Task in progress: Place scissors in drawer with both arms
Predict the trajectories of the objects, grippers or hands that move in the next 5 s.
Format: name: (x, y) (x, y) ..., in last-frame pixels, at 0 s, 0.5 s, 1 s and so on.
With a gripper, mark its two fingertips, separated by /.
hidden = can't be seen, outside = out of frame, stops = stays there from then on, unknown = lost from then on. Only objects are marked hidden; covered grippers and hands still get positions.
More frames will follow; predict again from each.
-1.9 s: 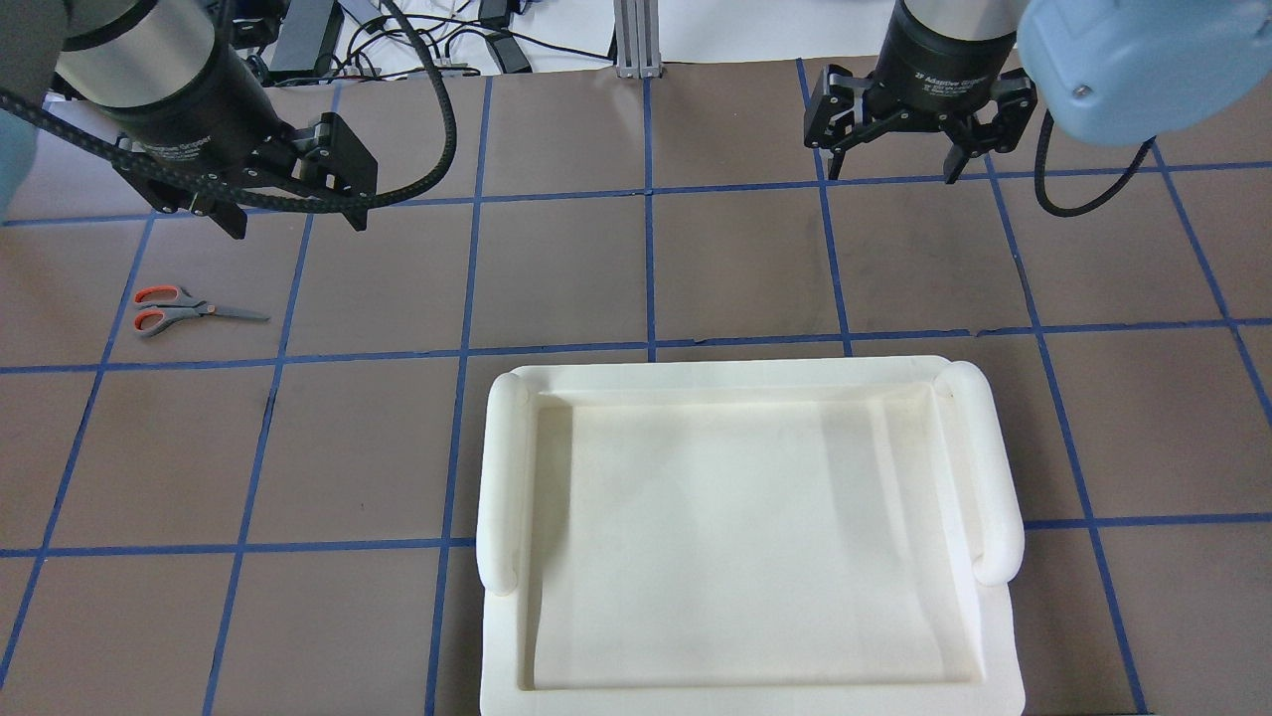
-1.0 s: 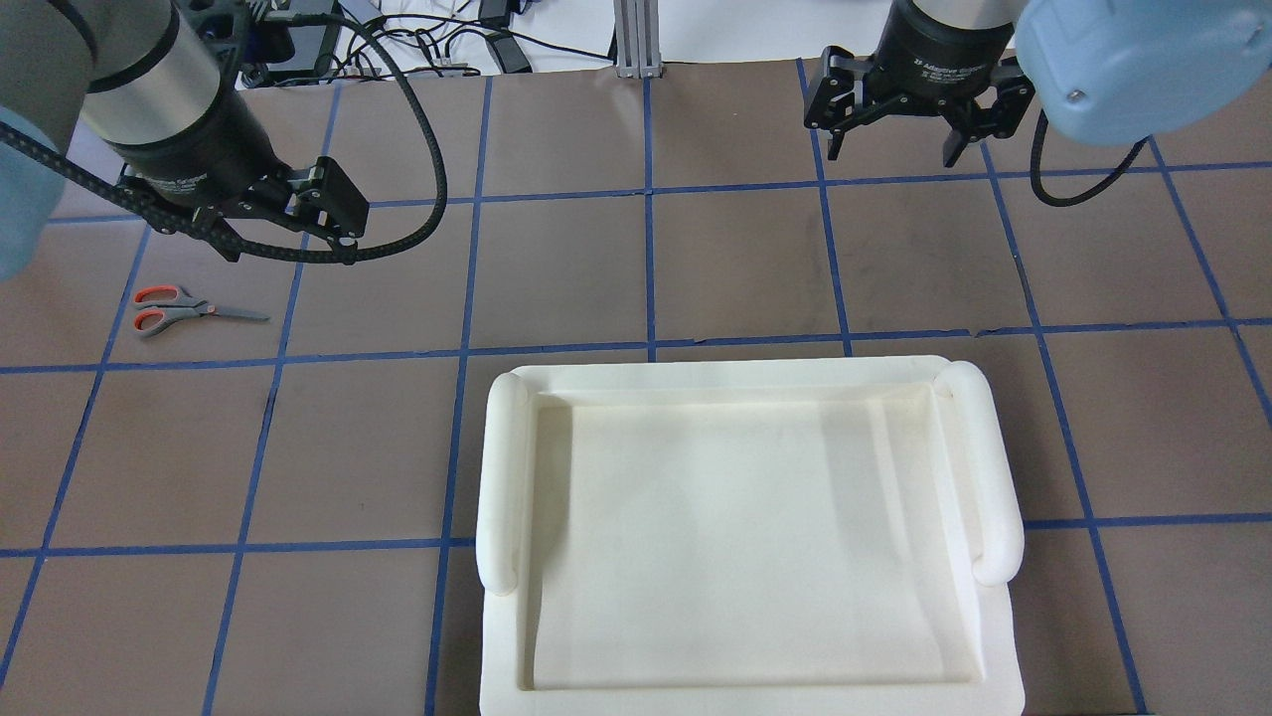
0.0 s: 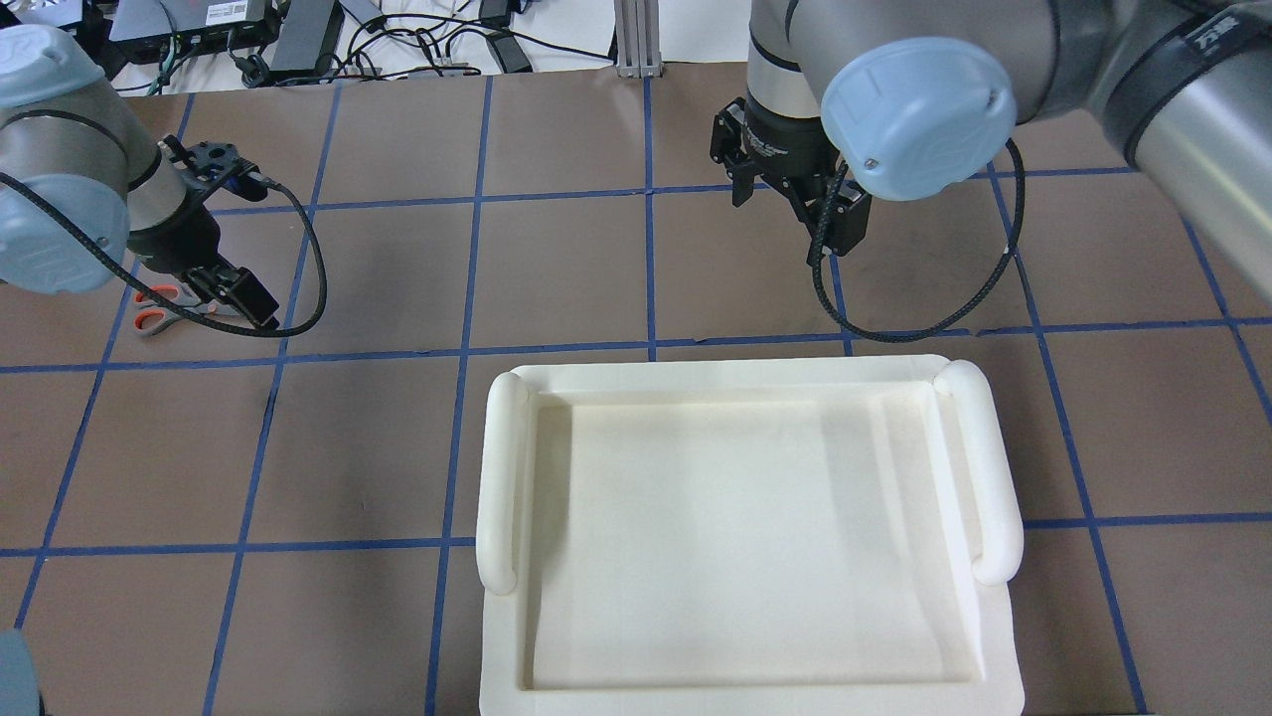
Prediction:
robot's left gripper: (218, 300)/(273, 331) (233, 300)/(254, 347) (215, 282)/(200, 337) (204, 268)/(177, 322) (200, 263)/(176, 318) (200, 270)/(179, 324) (205, 271)/(187, 323) (197, 277)/(181, 326) (200, 285)/(185, 332) stops
robot's right gripper: (747, 203)/(814, 258) (712, 238)/(758, 299) (696, 269)/(731, 329) (695, 299)/(727, 356) (695, 315)/(725, 370) (698, 327)/(728, 381) (694, 332)/(720, 385) (693, 336)/(717, 389) (687, 340)/(708, 393) (687, 349)/(709, 401) (686, 351)/(709, 402)

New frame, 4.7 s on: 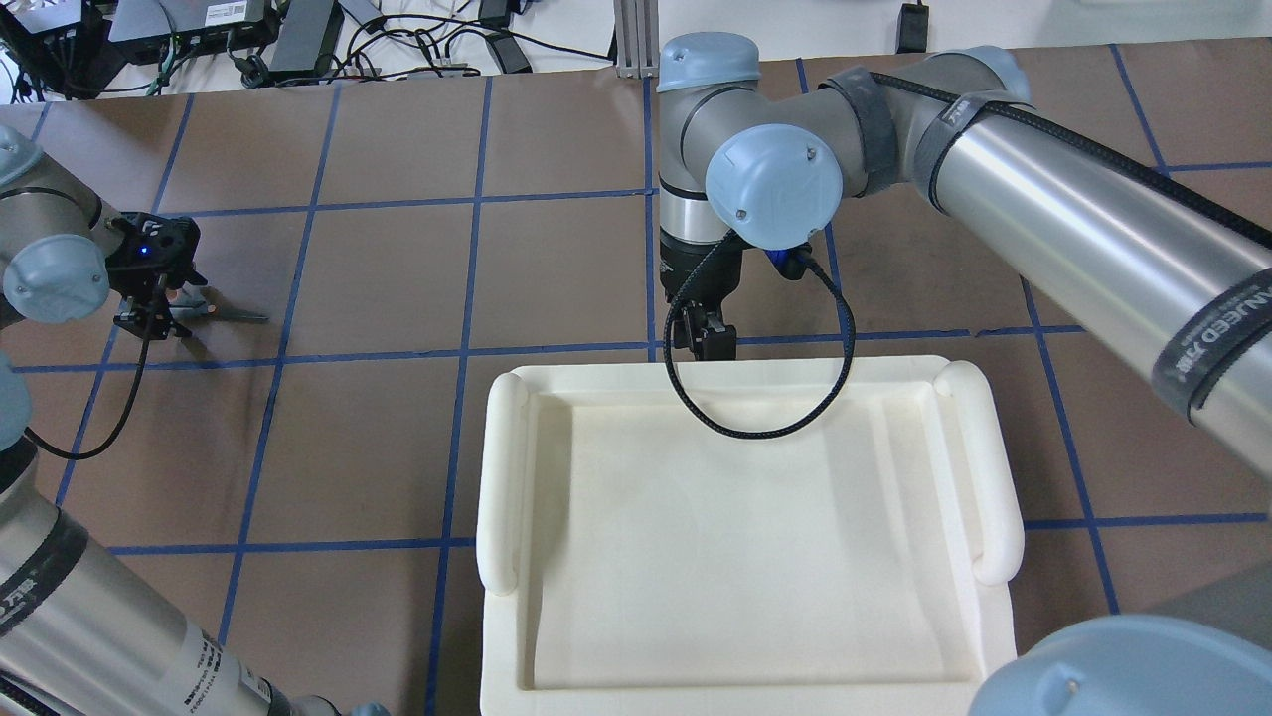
orange-handled scissors: (187, 310) (188, 310) (190, 310) (181, 301) (152, 270) (137, 235) (200, 227) (260, 234) (261, 244) stops
wooden drawer with white handle: hidden hidden hidden hidden (706, 453) (704, 448) (701, 437) (700, 426) (700, 419) (700, 413) (701, 406)
robot's left gripper: (205, 288)/(191, 334) (205, 294)/(193, 331) (203, 302)/(197, 322) (194, 290)/(189, 310) (168, 261)/(161, 283) (150, 221)/(144, 247) (216, 203)/(214, 231) (286, 222)/(285, 251) (282, 231)/(281, 260) (282, 231)/(280, 260) (305, 231)/(303, 261)
robot's right gripper: (687, 351)/(709, 402) (686, 350)/(708, 401) (681, 334)/(703, 387) (676, 321)/(698, 375) (673, 314)/(697, 369) (671, 307)/(697, 362) (669, 299)/(696, 352) (665, 289)/(692, 342) (665, 276)/(692, 330) (665, 272)/(695, 325) (663, 263)/(693, 315)

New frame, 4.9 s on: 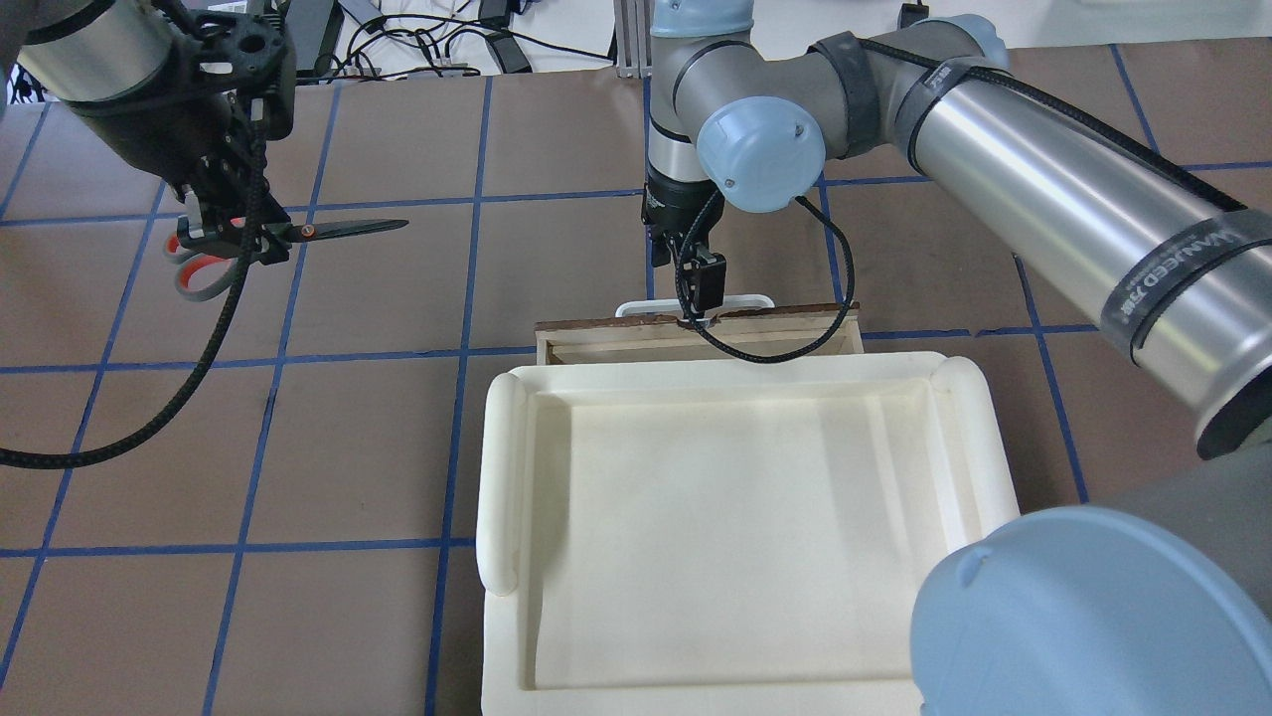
orange-handled scissors: (262, 245) (275, 243) (288, 242) (298, 241) stops
wooden drawer with white handle: (702, 408) (701, 401) (700, 393) (699, 386) (698, 379) (698, 373) (700, 367) (704, 360) stops
robot's left gripper: (293, 231)/(292, 260) (320, 227)/(317, 256) stops
robot's right gripper: (664, 265)/(693, 317) (662, 257)/(692, 309) (664, 251)/(695, 303) (663, 243)/(694, 294) (660, 237)/(691, 287) (660, 230)/(691, 280) (665, 222)/(696, 272) (673, 219)/(707, 268) stops

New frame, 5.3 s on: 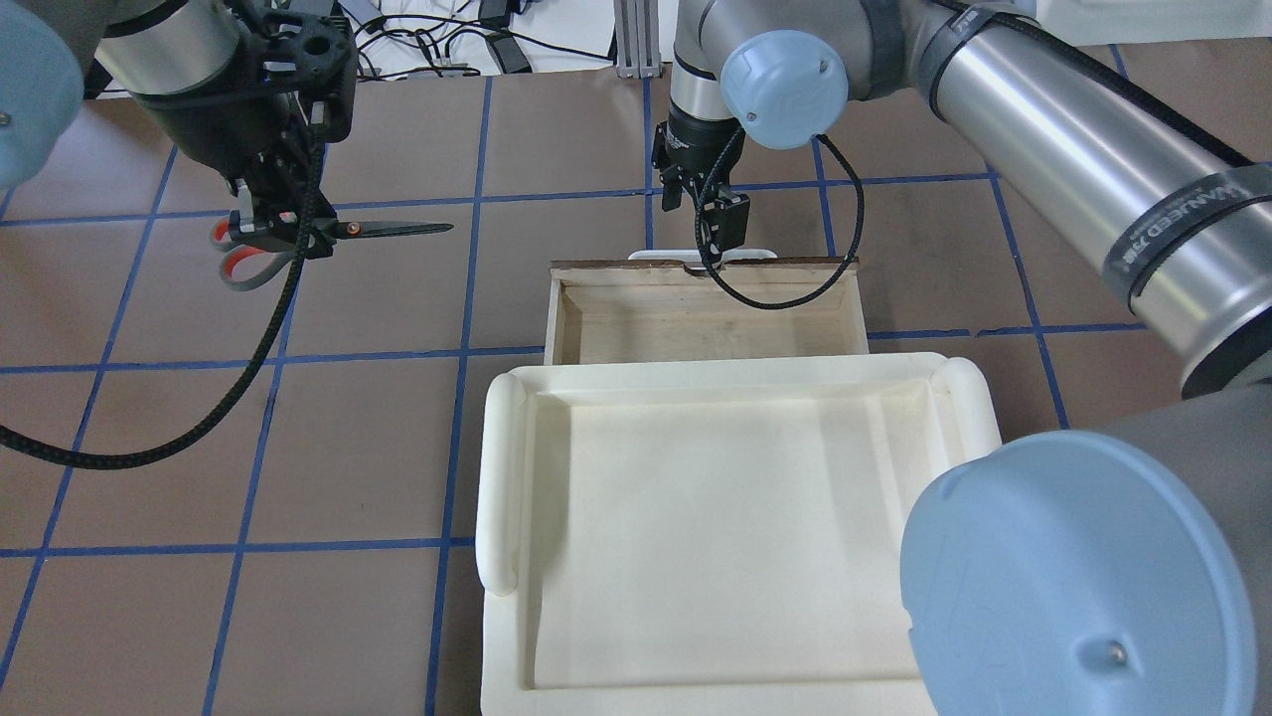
orange-handled scissors: (304, 241) (317, 244) (359, 259) (467, 291) (557, 309) (636, 324) (673, 346) (684, 360) (687, 368) stops
robot's left gripper: (329, 226)/(326, 255) (330, 226)/(327, 255) (373, 244)/(368, 272) (487, 282)/(484, 308) (596, 303)/(597, 328) (668, 318)/(669, 343) (688, 343)/(689, 368) (697, 355)/(698, 380) (699, 347)/(701, 389) (700, 331)/(702, 396) (686, 307)/(690, 374)
robot's right gripper: (675, 210)/(712, 260) (694, 173)/(754, 217) (780, 122)/(868, 144) (862, 99)/(963, 95) (877, 102)/(977, 94) (883, 98)/(984, 90) (881, 118)/(980, 110) (881, 121)/(980, 113) (880, 125)/(980, 117) (875, 145)/(975, 139) (874, 155)/(975, 148)

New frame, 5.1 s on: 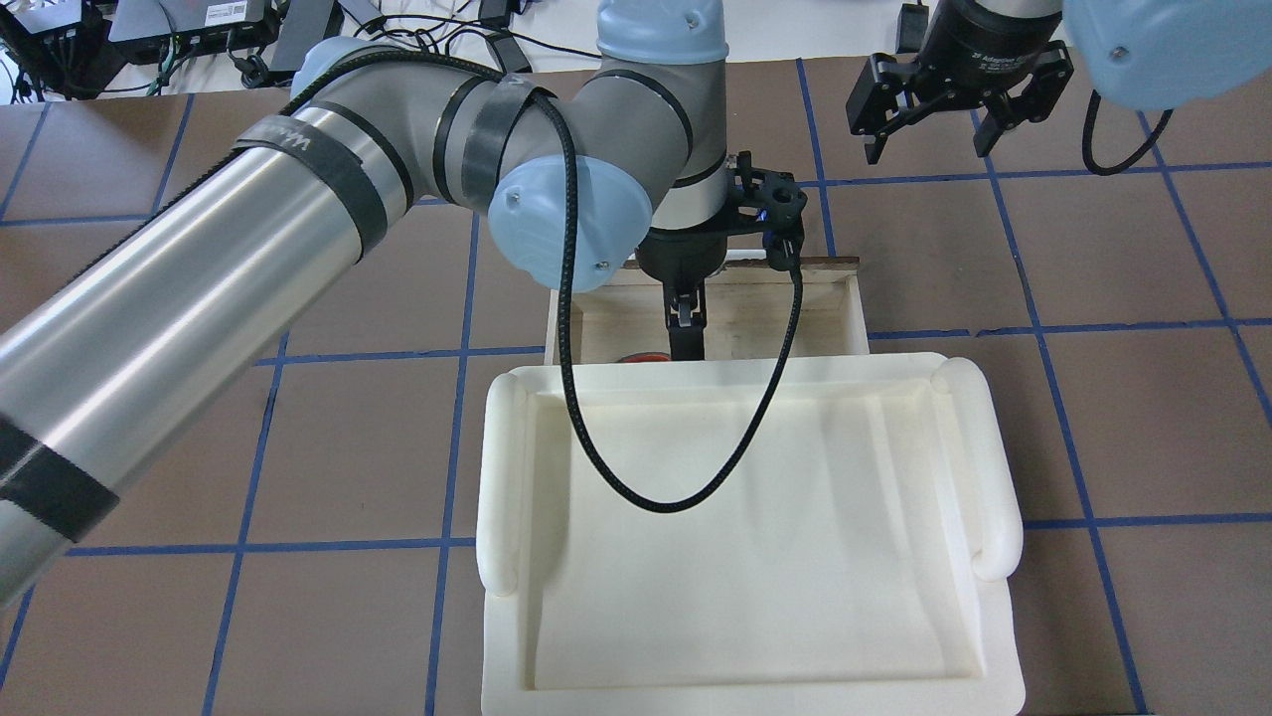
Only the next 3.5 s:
robot's left gripper: (669, 286)/(675, 354) (548, 206)/(575, 277) (363, 161)/(430, 216) (257, 151)/(361, 174) (260, 176)/(369, 176) (271, 192)/(379, 192) stops

